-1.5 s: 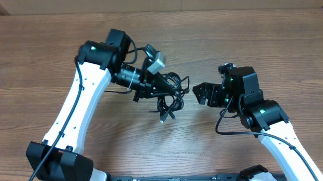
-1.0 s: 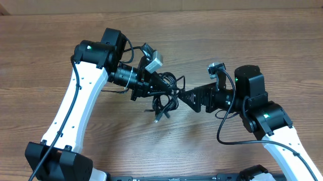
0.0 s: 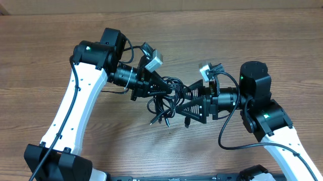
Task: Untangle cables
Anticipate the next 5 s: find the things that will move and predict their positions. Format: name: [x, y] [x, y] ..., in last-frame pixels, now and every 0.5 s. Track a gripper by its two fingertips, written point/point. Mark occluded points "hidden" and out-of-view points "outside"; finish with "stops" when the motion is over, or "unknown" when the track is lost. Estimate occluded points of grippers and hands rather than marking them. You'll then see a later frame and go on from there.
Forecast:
tangled black cable bundle: [168, 98] [169, 96] [170, 94] [170, 92] [174, 97] [173, 94] [169, 90] [169, 88] [170, 86] [171, 89] [170, 93]
robot's left gripper: [172, 90]/[172, 90] [171, 90]/[171, 90] [174, 93]/[174, 93] [179, 97]/[179, 97] [183, 101]/[183, 101] [180, 95]/[180, 96] [175, 88]/[175, 88] [176, 87]/[176, 87] [180, 90]/[180, 90] [180, 91]/[180, 91] [175, 86]/[175, 86]
robot's right gripper: [177, 110]/[178, 95] [176, 102]/[184, 95] [180, 91]/[193, 88] [181, 90]/[193, 88] [188, 80]/[205, 80] [190, 91]/[207, 93] [178, 92]/[191, 87] [181, 87]/[197, 83] [182, 79]/[200, 76] [186, 82]/[205, 82] [196, 92]/[217, 93]

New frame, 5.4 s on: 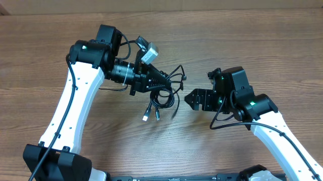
tangled black cable bundle: [166, 90] [164, 83] [166, 79] [167, 82] [166, 86] [165, 90] [166, 91] [167, 88] [169, 87] [169, 92] [165, 94]
robot's left gripper: [170, 83]/[170, 83] [165, 71]/[165, 71] [167, 66]/[167, 66] [174, 70]/[174, 71] [169, 72]/[169, 72] [144, 72]/[161, 75] [138, 82]/[159, 83] [130, 87]/[153, 90] [144, 86]/[162, 91] [158, 84]/[165, 91] [162, 86]/[162, 86]
robot's right gripper: [185, 99]/[203, 100] [171, 100]/[179, 99] [169, 89]/[173, 96] [173, 85]/[174, 87] [175, 91]/[176, 91] [175, 93]/[175, 93] [175, 92]/[175, 92] [176, 84]/[176, 84] [177, 82]/[177, 82] [175, 85]/[175, 85] [175, 90]/[176, 87]

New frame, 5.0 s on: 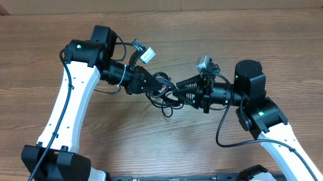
tangled black cable bundle: [165, 94] [161, 93] [159, 93] [165, 96] [173, 92] [181, 81] [179, 77] [183, 75] [183, 72] [174, 74] [164, 80]
robot's left gripper: [162, 86]/[162, 86] [158, 86]/[158, 86] [156, 86]/[156, 86] [167, 92]/[167, 92] [176, 80]/[176, 80] [179, 75]/[179, 75] [177, 68]/[177, 68] [183, 72]/[183, 72] [180, 71]/[180, 71] [162, 60]/[162, 60] [155, 71]/[155, 71]
robot's right gripper: [174, 92]/[177, 86] [181, 94]/[194, 88] [182, 97]/[192, 92] [180, 99]/[181, 96] [184, 109]/[184, 109] [185, 111]/[189, 106] [179, 94]/[190, 92] [192, 81]/[207, 85] [200, 76]/[217, 81] [187, 92]/[202, 92] [177, 96]/[191, 94]

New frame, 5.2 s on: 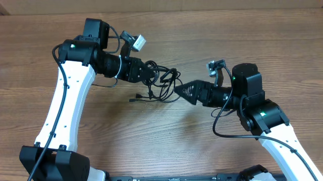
tangled black cable bundle: [160, 82] [165, 85] [168, 87] [168, 87] [167, 86] [166, 86] [170, 87] [168, 87] stops
robot's left gripper: [154, 74]/[154, 74] [166, 80]/[166, 80] [171, 82]/[171, 82] [175, 79]/[175, 79] [168, 77]/[168, 77] [166, 76]/[166, 76] [176, 80]/[176, 80] [174, 81]/[174, 81] [165, 79]/[165, 79] [170, 80]/[170, 80] [173, 80]/[173, 81]
robot's right gripper: [176, 90]/[189, 92] [178, 83]/[186, 91] [189, 77]/[193, 82] [187, 85]/[188, 86] [180, 82]/[193, 93] [175, 82]/[189, 92] [177, 82]/[190, 92] [176, 83]/[188, 93] [176, 82]/[187, 95] [177, 78]/[187, 90] [179, 80]/[188, 91]

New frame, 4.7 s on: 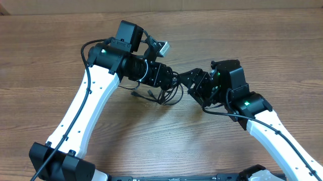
tangled black cable bundle: [167, 88] [166, 90] [176, 90] [187, 91] [186, 87] [182, 82] [179, 77] [180, 72] [182, 66] [184, 60] [183, 62]
robot's left gripper: [172, 80]/[172, 80] [175, 79]/[175, 79] [180, 81]/[180, 81] [174, 86]/[176, 86] [157, 83]/[168, 86] [161, 75]/[168, 78] [165, 70]/[167, 70] [161, 55]/[170, 54] [177, 54]/[185, 49] [176, 51]/[182, 47] [176, 49]/[180, 47]
robot's right gripper: [179, 78]/[188, 90] [179, 81]/[187, 92] [183, 84]/[186, 88] [191, 83]/[191, 83] [194, 62]/[194, 62] [182, 62]/[182, 62] [178, 66]/[178, 66] [183, 50]/[183, 50] [186, 46]/[186, 46] stops

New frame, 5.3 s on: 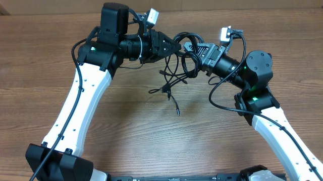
tangled black cable bundle: [183, 63] [183, 60] [177, 65] [154, 85] [151, 95] [156, 98] [157, 100] [158, 101] [157, 99] [156, 97] [153, 97]
robot's left gripper: [177, 49]/[180, 47] [180, 46]/[180, 46] [175, 54]/[175, 54] [147, 81]/[147, 81] [158, 89]/[158, 89] [160, 91]/[160, 91] [161, 93]/[161, 93] [162, 93]/[162, 93] [156, 87]/[157, 87] [154, 85]/[154, 85] [153, 88]/[153, 88]
robot's right gripper: [186, 46]/[186, 46] [185, 48]/[185, 48] [180, 65]/[187, 72] [179, 76]/[188, 73] [165, 100]/[172, 92] [169, 98]/[175, 92] [170, 96]/[177, 87] [173, 92]/[174, 90] [174, 91]/[174, 91] [189, 88]/[189, 88] [180, 89]/[188, 85]

